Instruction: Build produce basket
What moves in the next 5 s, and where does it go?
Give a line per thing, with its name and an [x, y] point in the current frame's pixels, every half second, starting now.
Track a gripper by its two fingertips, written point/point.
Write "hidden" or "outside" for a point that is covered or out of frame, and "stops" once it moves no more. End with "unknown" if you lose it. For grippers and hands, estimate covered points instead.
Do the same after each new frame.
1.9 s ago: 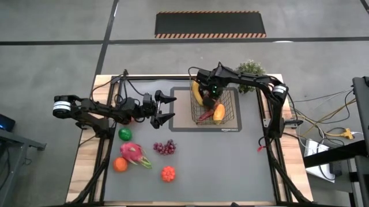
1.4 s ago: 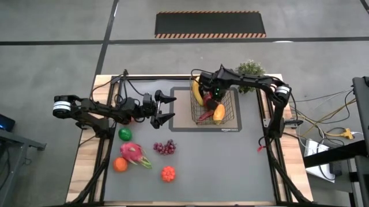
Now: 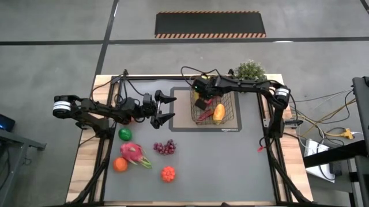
pink dragon fruit: [134, 154] [134, 154] [134, 154] [134, 154] [134, 154] [134, 154] [134, 154] [134, 154] [135, 154] [145, 151] [159, 140]
robot's left gripper: [176, 99]/[175, 113] [176, 99]/[175, 113] [176, 100]/[175, 114] [180, 117]/[176, 130] [169, 135]/[169, 150] [131, 144]/[128, 160] [132, 140]/[128, 157] [131, 144]/[126, 159] [133, 145]/[130, 158] [138, 143]/[138, 155] [157, 131]/[158, 144]
robot's right gripper: [204, 94]/[205, 94] [206, 94]/[206, 94] [208, 99]/[208, 99] [204, 103]/[204, 103] [205, 115]/[206, 115] [204, 117]/[204, 117] [200, 119]/[200, 119] [201, 119]/[201, 119] [201, 119]/[201, 119] [200, 119]/[200, 119] [197, 120]/[197, 119]

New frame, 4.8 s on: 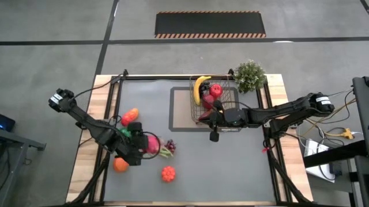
pink dragon fruit: [155, 145] [165, 134] [175, 122] [176, 120] [177, 119] [185, 108] [194, 103] [200, 101] stops
robot's left gripper: [147, 138]/[147, 150] [166, 126]/[168, 139] [170, 117]/[174, 129] [174, 115]/[179, 126] [174, 115]/[179, 127] [171, 112]/[177, 128] [168, 109]/[174, 124] stops
robot's right gripper: [198, 120]/[198, 120] [195, 126]/[195, 123] [190, 129]/[190, 114] [181, 127]/[182, 111] [180, 122]/[181, 115] [185, 113]/[187, 106] [198, 99]/[203, 95] [199, 104]/[204, 101] [197, 105]/[206, 100] [201, 100]/[208, 95] [199, 82]/[199, 82]

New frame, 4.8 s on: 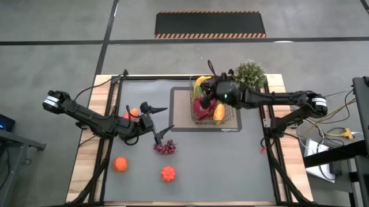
robot's left gripper: [168, 109]/[174, 124] [168, 109]/[174, 124] [168, 109]/[174, 125] [168, 109]/[174, 125] [168, 109]/[174, 125] [168, 109]/[174, 125] [168, 111]/[174, 126] [168, 111]/[174, 126] [153, 104]/[162, 114] [131, 107]/[141, 115] [126, 112]/[134, 120]
robot's right gripper: [202, 86]/[203, 85] [197, 85]/[197, 85] [199, 99]/[199, 99] [199, 104]/[199, 104] [198, 96]/[198, 96] [197, 98]/[200, 94] [199, 96]/[204, 90] [204, 95]/[209, 89] [208, 102]/[212, 95] [206, 106]/[210, 99] [206, 106]/[210, 99]

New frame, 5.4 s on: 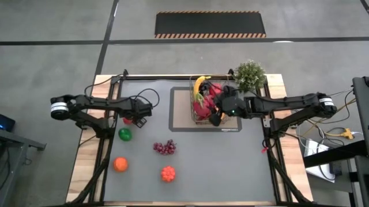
red-orange mango: [131, 116] [156, 110] [167, 116] [174, 123] [177, 126] [182, 126] [195, 115] [211, 96] [218, 90] stops
robot's left gripper: [129, 112]/[134, 117] [155, 104]/[160, 110] [170, 119]/[172, 128] [177, 123]/[179, 133] [177, 122]/[179, 132] [176, 120]/[179, 134] stops
robot's right gripper: [207, 106]/[211, 99] [197, 117]/[200, 108] [182, 129]/[182, 115] [176, 131]/[175, 118] [176, 131]/[176, 123] [177, 132]/[177, 124] [189, 118]/[191, 110] [205, 97]/[208, 91] [214, 87]/[219, 83] [213, 89]/[218, 86] [213, 90]/[220, 86]

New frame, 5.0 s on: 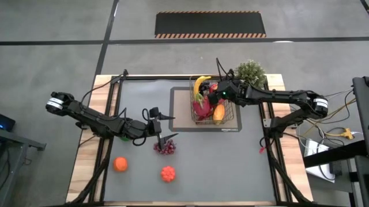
bunch of red grapes: [165, 148] [165, 148] [165, 148] [165, 148] [166, 148] [167, 147] [169, 147] [176, 138] [186, 121] [192, 81] [200, 78]
green lime: [125, 135] [125, 135] [125, 135] hidden hidden hidden hidden hidden [122, 140] [124, 139] [121, 141]
robot's left gripper: [175, 119]/[178, 133] [175, 119]/[178, 133] [173, 129]/[174, 142] [165, 139]/[165, 152] [165, 142]/[165, 154] [165, 145]/[165, 151] [167, 145]/[167, 150] [174, 141]/[174, 146] [183, 119]/[184, 124] [189, 81]/[191, 86] [198, 77]/[201, 80]
robot's right gripper: [213, 90]/[220, 86] [212, 88]/[219, 83] [204, 106]/[209, 98] [204, 114]/[207, 106] [204, 114]/[207, 106] [205, 115]/[209, 107] [207, 122]/[210, 113] [210, 129]/[211, 120] [217, 128]/[218, 118] [221, 128]/[221, 118] [221, 128]/[221, 118]

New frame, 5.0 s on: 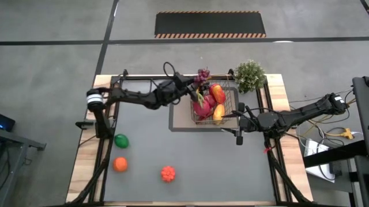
bunch of red grapes: [200, 78] [204, 82] [205, 87] [201, 92] [200, 94] stops
robot's left gripper: [198, 77]/[201, 80] [204, 81]/[207, 84] [203, 80]/[208, 85] [205, 82]/[209, 87] [199, 91]/[202, 97] [175, 104]/[179, 110] [136, 133]/[140, 139] [122, 135]/[122, 144] stops

